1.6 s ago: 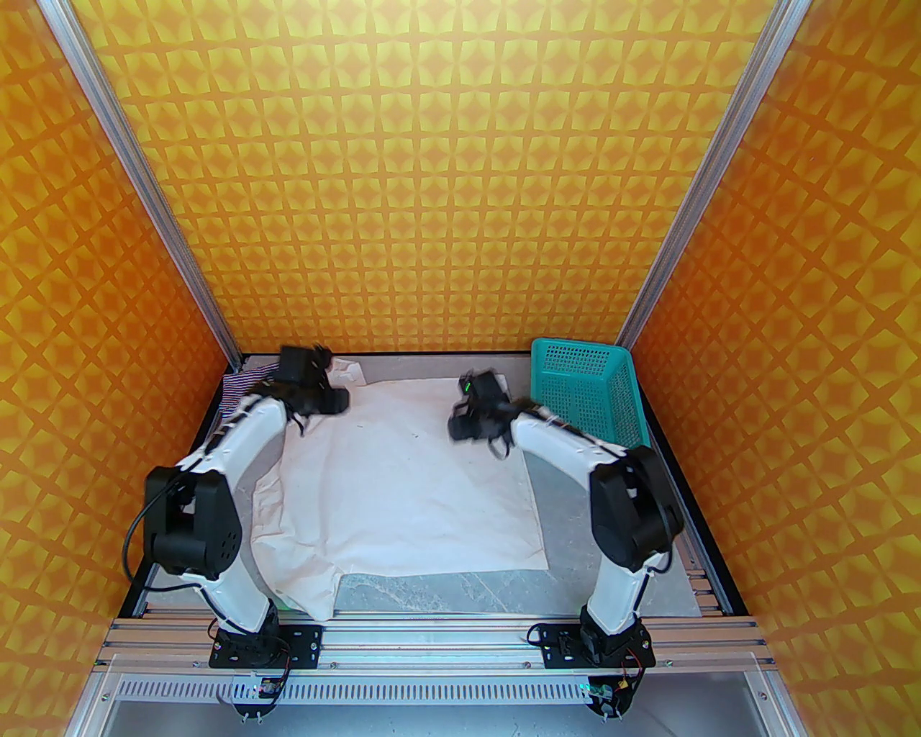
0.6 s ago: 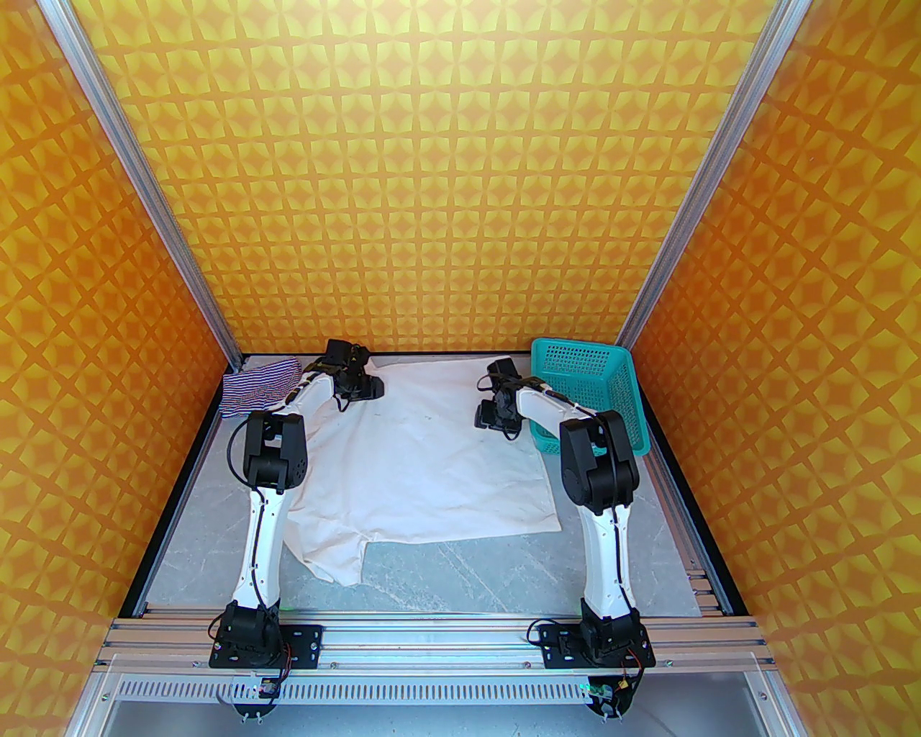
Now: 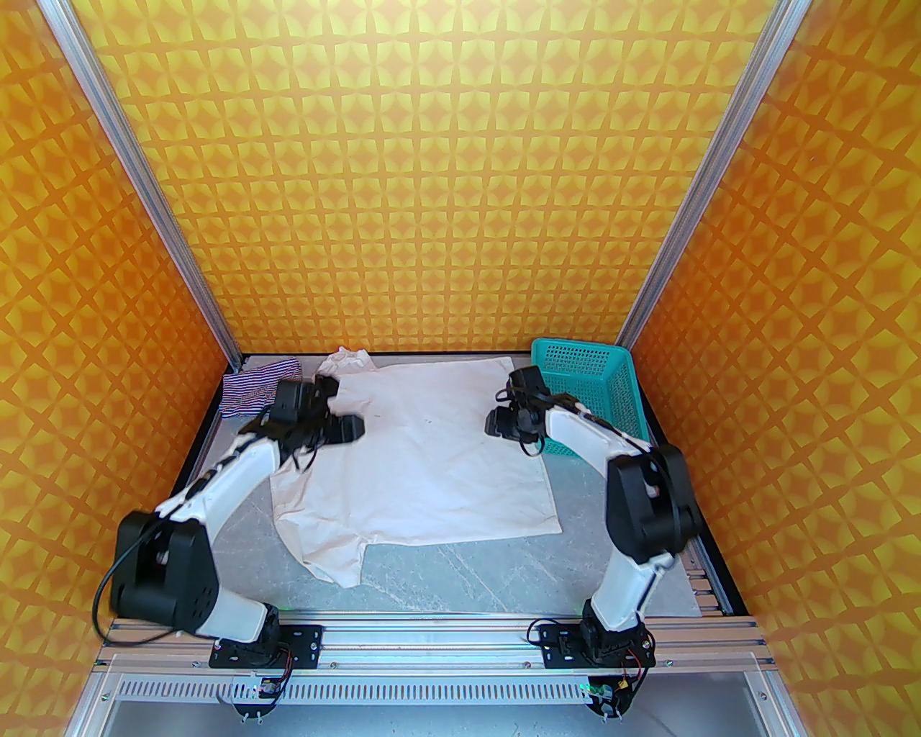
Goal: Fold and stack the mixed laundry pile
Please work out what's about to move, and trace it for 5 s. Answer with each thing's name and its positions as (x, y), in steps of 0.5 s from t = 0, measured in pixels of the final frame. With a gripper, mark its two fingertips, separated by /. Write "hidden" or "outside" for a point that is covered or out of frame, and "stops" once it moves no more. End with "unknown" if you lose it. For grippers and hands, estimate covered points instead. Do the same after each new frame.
white t-shirt: (407, 461) (407, 461) (407, 461) (407, 461) (407, 460) (407, 458) (407, 459) (406, 450) (407, 439) stops
teal plastic basket: (587, 396) (601, 395) (614, 395) stops
left gripper: (363, 432)/(361, 423) (345, 476)/(345, 465) (326, 519)/(329, 507) (318, 542)/(322, 532) (313, 531)/(314, 526) (301, 520)/(303, 514) (296, 528)/(297, 522) (292, 509)/(294, 503) (290, 482)/(291, 476) (288, 465)/(289, 459) (292, 457)/(294, 451)
right gripper: (486, 430)/(488, 422) (507, 468)/(506, 457) (527, 505)/(524, 493) (545, 530)/(540, 518) (550, 518)/(546, 509) (553, 510)/(547, 499) (549, 523)/(545, 514) (547, 496)/(544, 490) (543, 461)/(541, 455) (538, 444)/(535, 439) (530, 436)/(526, 430)

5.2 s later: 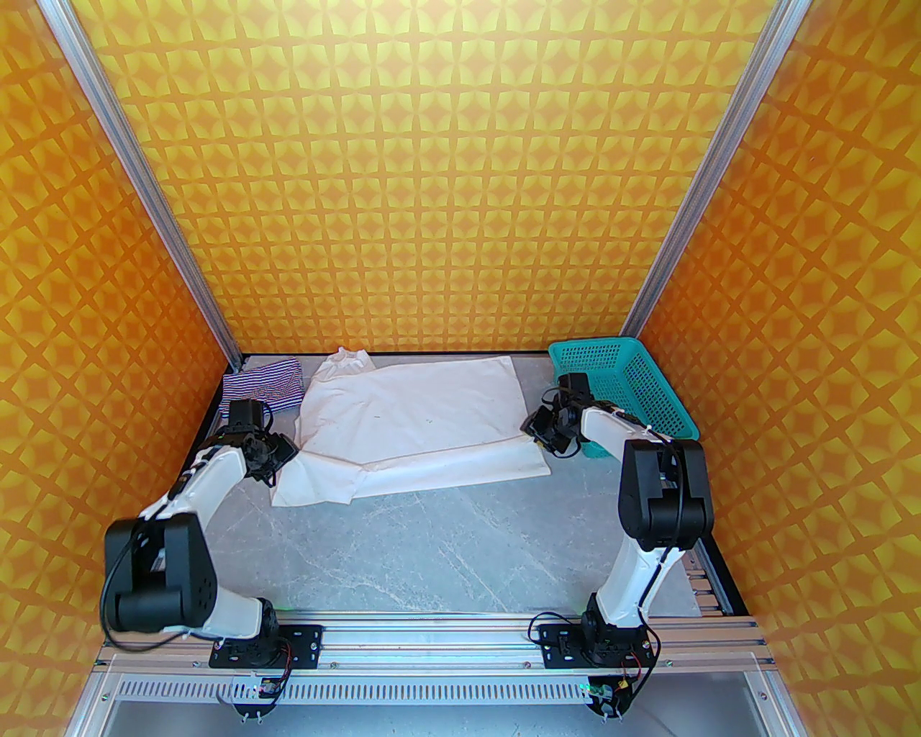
left gripper: (295, 455)/(298, 449) (312, 465)/(312, 455) (343, 484)/(343, 474) (299, 479)/(300, 469) (289, 489)/(292, 479) (305, 479)/(307, 468) (309, 472)/(310, 461) (296, 469)/(298, 458) (288, 468)/(291, 460) (288, 456)/(290, 451) (295, 433)/(297, 428)
right gripper: (527, 435)/(522, 426) (502, 443)/(502, 433) (445, 468)/(445, 459) (490, 462)/(490, 452) (511, 468)/(509, 459) (511, 466)/(509, 458) (511, 465)/(509, 458) (511, 466)/(509, 459) (511, 466)/(509, 459) (511, 465)/(509, 457) (508, 454)/(506, 446)

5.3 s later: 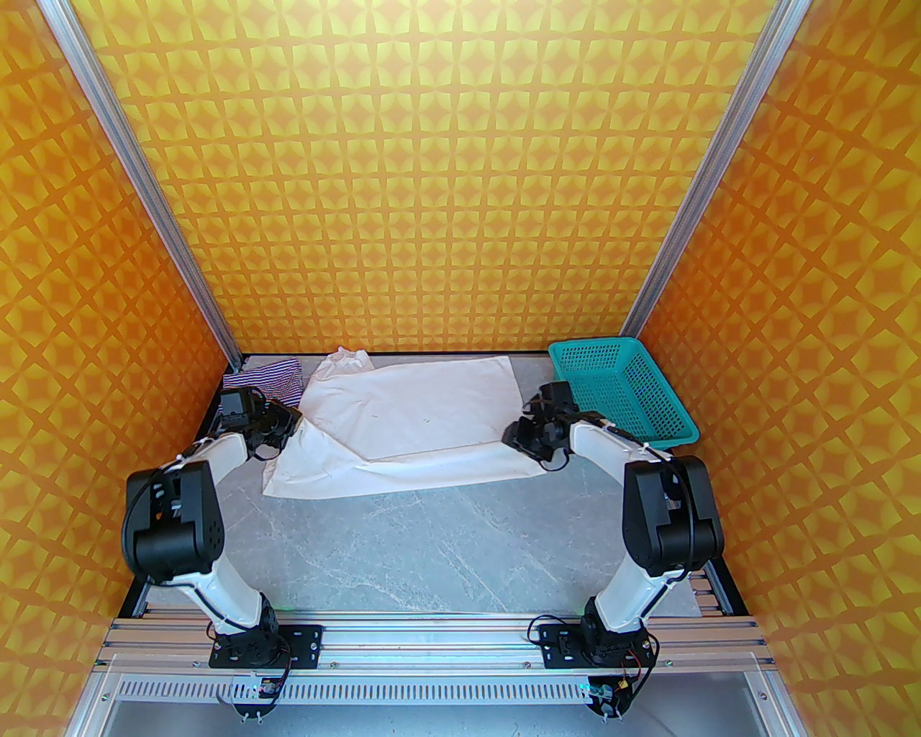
white t-shirt: (404, 432) (404, 432) (404, 432) (404, 432) (404, 433) (402, 433) (405, 440) (413, 458) (419, 469) (417, 475) (413, 485)
left gripper: (299, 420)/(302, 415) (302, 416)/(305, 410) (300, 437)/(303, 430) (298, 460)/(300, 451) (297, 463)/(298, 454) (308, 458)/(308, 450) (322, 463)/(322, 456) (322, 479)/(322, 471) (335, 475)/(335, 466) (351, 447)/(350, 438) (355, 417)/(353, 407)
right gripper: (505, 445)/(504, 436) (385, 466)/(385, 456) (368, 459)/(367, 449) (358, 449)/(356, 439) (391, 436)/(391, 426) (452, 437)/(453, 429) (491, 473)/(491, 465) (514, 506)/(514, 498) (511, 499)/(511, 491) (499, 468)/(499, 460) (498, 446)/(499, 438)

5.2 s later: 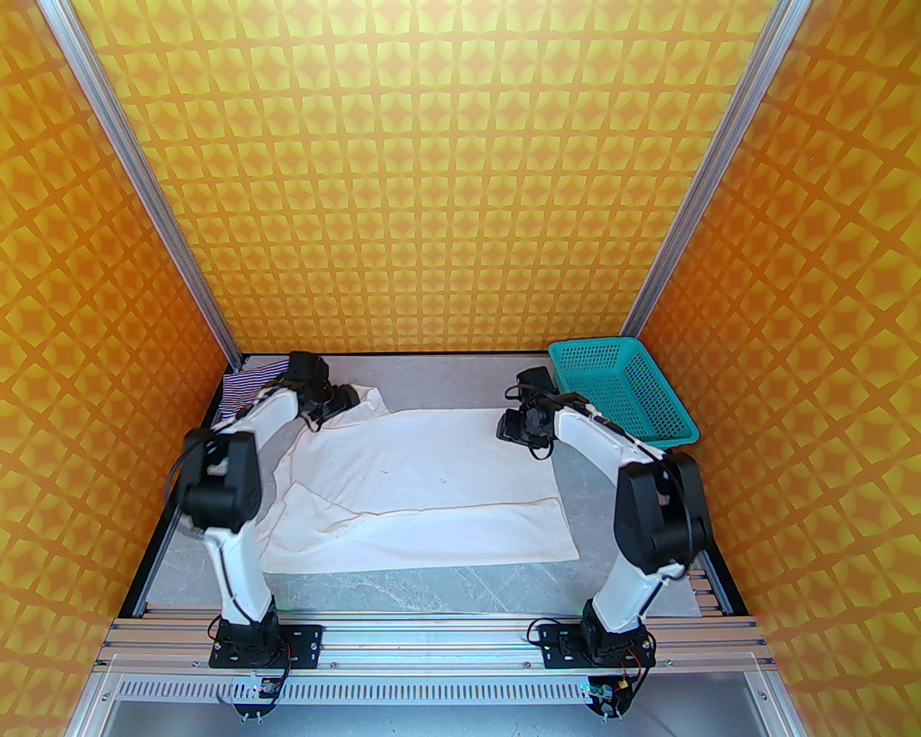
left gripper: (357, 403)/(354, 393) (354, 402)/(355, 393) (346, 392)/(349, 385) (339, 380)/(340, 373) (340, 377)/(341, 368) (345, 380)/(345, 370) (348, 384)/(349, 376) (343, 378)/(345, 373) (338, 378)/(341, 373) (333, 380)/(335, 375) (328, 388)/(330, 382)
right gripper: (498, 436)/(499, 428) (502, 424)/(501, 415) (509, 413)/(506, 404) (517, 405)/(511, 396) stops

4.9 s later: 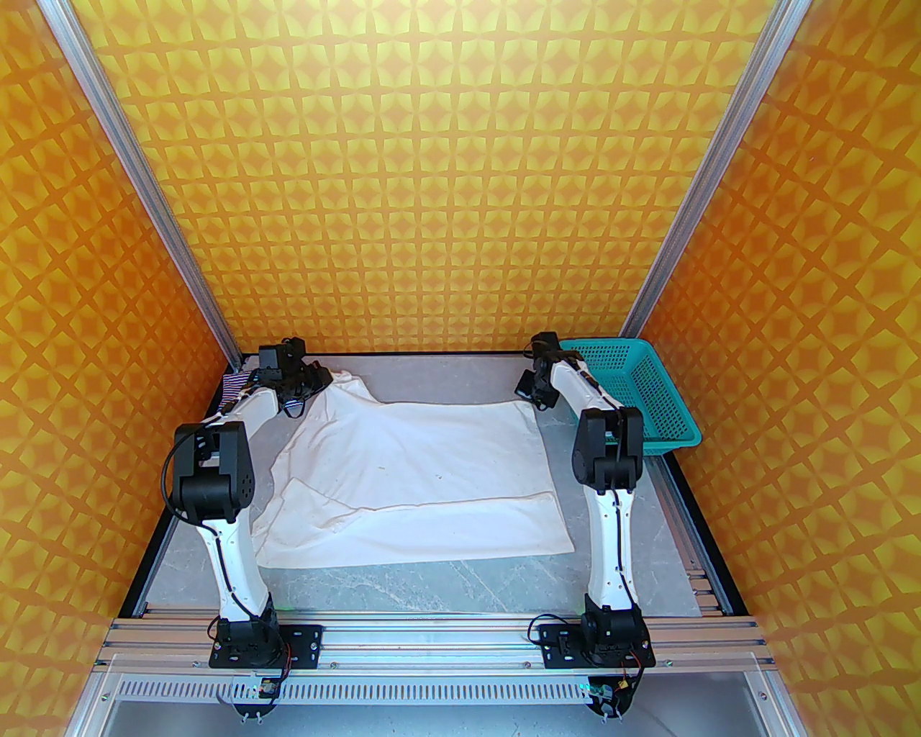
white t-shirt: (410, 482) (410, 488) (409, 495) stops
left gripper: (330, 383)/(331, 377) (323, 408)/(325, 402) (317, 432)/(319, 427) (311, 461)/(314, 455) (315, 456)/(315, 445) (335, 442)/(336, 431) (336, 436)/(337, 428) (332, 465)/(332, 457) (334, 448)/(332, 436) (338, 442)/(338, 432) (332, 446)/(333, 438)
right gripper: (521, 399)/(517, 393) (529, 416)/(525, 411) (536, 434)/(533, 429) (543, 453)/(540, 449) (540, 463)/(535, 456) stops

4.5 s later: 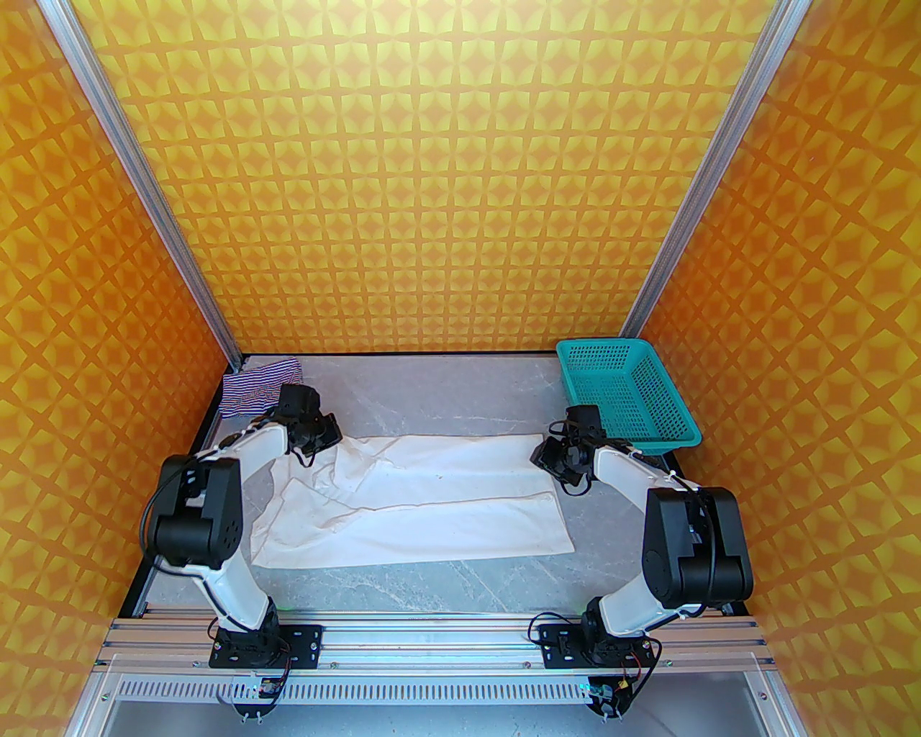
left gripper: (338, 442)/(338, 432) (332, 446)/(333, 438) (327, 443)/(328, 437) (329, 436)/(330, 428) (339, 454)/(338, 445) (345, 465)/(344, 457) (345, 466)/(345, 458) (342, 460)/(341, 452) (332, 444)/(333, 435) (322, 434)/(325, 425) (318, 435)/(320, 426)

